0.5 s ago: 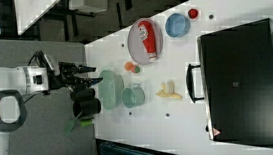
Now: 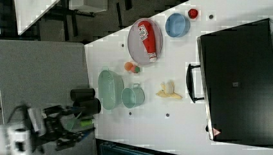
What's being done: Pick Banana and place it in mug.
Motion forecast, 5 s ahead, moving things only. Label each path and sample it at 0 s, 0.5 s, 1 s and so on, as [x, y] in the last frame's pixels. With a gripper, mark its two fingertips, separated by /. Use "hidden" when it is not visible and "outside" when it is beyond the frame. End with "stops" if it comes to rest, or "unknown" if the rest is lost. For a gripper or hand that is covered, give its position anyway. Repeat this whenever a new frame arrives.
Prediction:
peeled yellow toy banana: [169, 91] [169, 91] [169, 91] [169, 91] [169, 87] [163, 84] [135, 88] [106, 92] [108, 95] [111, 97] [119, 98]
black two-finger gripper: [85, 107]/[94, 128] [108, 99]/[118, 117] [131, 91]/[141, 106] [154, 83]/[164, 96] [160, 84]/[166, 92] [159, 86]/[162, 90] [130, 91]/[134, 96] [102, 97]/[106, 102] [104, 98]/[108, 103] [107, 99]/[111, 104] [111, 99]/[115, 106]

